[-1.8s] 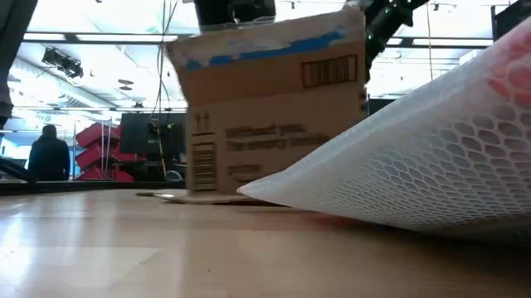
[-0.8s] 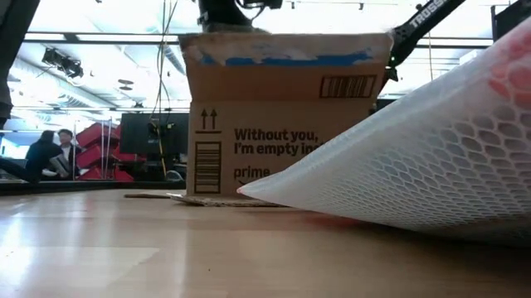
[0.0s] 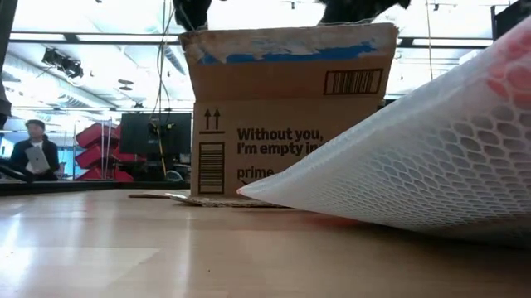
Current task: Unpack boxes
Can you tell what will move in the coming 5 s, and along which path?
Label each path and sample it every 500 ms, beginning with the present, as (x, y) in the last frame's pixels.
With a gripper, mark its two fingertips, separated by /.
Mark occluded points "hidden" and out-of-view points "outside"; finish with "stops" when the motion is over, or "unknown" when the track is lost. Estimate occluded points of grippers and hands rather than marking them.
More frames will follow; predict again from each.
brown cardboard Prime box: (285, 117) (285, 117) (260, 108) (233, 108) (256, 115) (279, 122) (294, 118) (299, 114) (298, 114) stops
robot's left gripper: (208, 56)/(210, 52) (182, 70)/(180, 63) (177, 54)/(177, 46) (171, 19)/(173, 6) (144, 72)/(147, 60) (159, 148)/(159, 144) (185, 151)/(187, 148) (194, 149)/(193, 148) (200, 152)/(198, 152) (202, 141)/(201, 140) (191, 63)/(192, 53)
robot's right gripper: (299, 74)/(299, 75) (273, 139)/(273, 139) (224, 103)/(224, 103) (199, 75)/(199, 75) (217, 106)/(217, 106) (239, 133)/(239, 133) (267, 132)/(267, 132) (268, 143)/(268, 143) (246, 111)/(246, 111) (224, 72)/(224, 72) (197, 69)/(197, 69)

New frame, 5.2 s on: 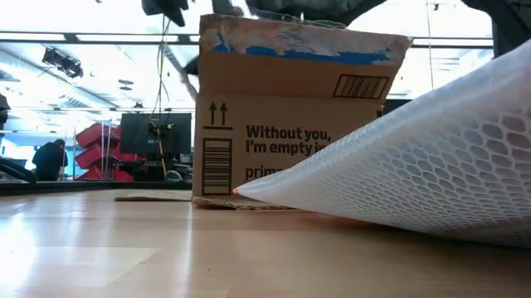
brown cardboard Prime box: (293, 114) (293, 114) (294, 114) (284, 113) (229, 110) (197, 108) (200, 110) (208, 111) (220, 113) (219, 113) (241, 113)
robot's left gripper: (187, 31)/(190, 17) (170, 94)/(174, 87) (157, 125)/(161, 121) (173, 55)/(181, 48) (225, 94)/(231, 91) (226, 128)/(225, 126) (250, 122)/(251, 120) (290, 65)/(295, 60) (314, 85)/(319, 80) (315, 87)/(320, 81) (289, 55)/(292, 49)
robot's right gripper: (185, 74)/(185, 74) (191, 60)/(191, 60) (301, 63)/(301, 63) (369, 133)/(369, 133) (313, 110)/(313, 110) (319, 125)/(319, 125) (310, 125)/(310, 125) (316, 99)/(316, 99) (334, 57)/(340, 68) (305, 63)/(323, 85) (308, 96)/(310, 97)

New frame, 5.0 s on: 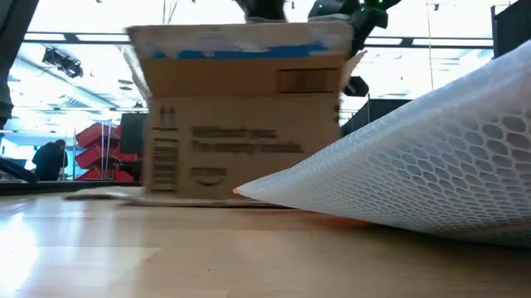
brown cardboard Prime box: (241, 113) (246, 101) (311, 88) (311, 89) (326, 88) (341, 87) (321, 88) (291, 90) (270, 94) (261, 99) (274, 98)
white mesh zipper pouch: (436, 162) (436, 162) (436, 162) (438, 163) (441, 164) (444, 165) (446, 164) (448, 162) stops
robot's left gripper: (289, 55)/(292, 49) (216, 8)/(219, 8) outside outside (237, 9)/(242, 4) (226, 45)/(227, 41) (222, 42)/(224, 37) outside outside (209, 0)/outside (210, 1)/outside
robot's right gripper: (308, 96)/(310, 97) (297, 21)/(297, 21) outside outside outside (239, 5)/(239, 5) outside outside outside outside outside

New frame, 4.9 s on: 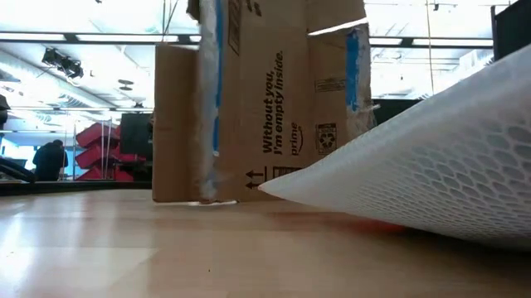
brown cardboard Prime box: (261, 99) (324, 93) (282, 153) (269, 161) (253, 165) (241, 164) stops
robot's left gripper: (210, 1)/outside (222, 0)/outside (230, 72)/(235, 62) (210, 158)/(218, 151) (163, 191)/(172, 189) (185, 108)/(191, 96) (213, 27)/(217, 8) outside (165, 32)/(161, 16) (149, 51)/(143, 38) (129, 34)/(116, 17)
robot's right gripper: outside outside outside outside outside outside outside outside outside (431, 12)/(429, 15) (436, 19)/(434, 21)

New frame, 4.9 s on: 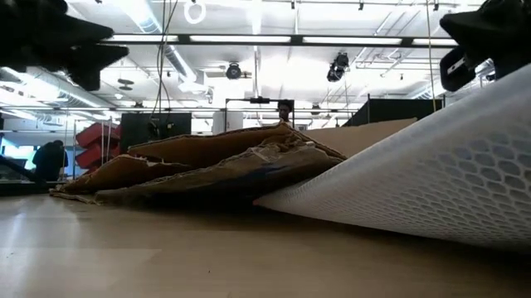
robot's left gripper: (134, 37)/(123, 21) (108, 21)/outside (90, 21)/outside (75, 18)/outside (119, 44)/(94, 30) (140, 62)/(128, 52) stops
robot's right gripper: (435, 16)/(433, 19) (434, 31)/(431, 34) stops

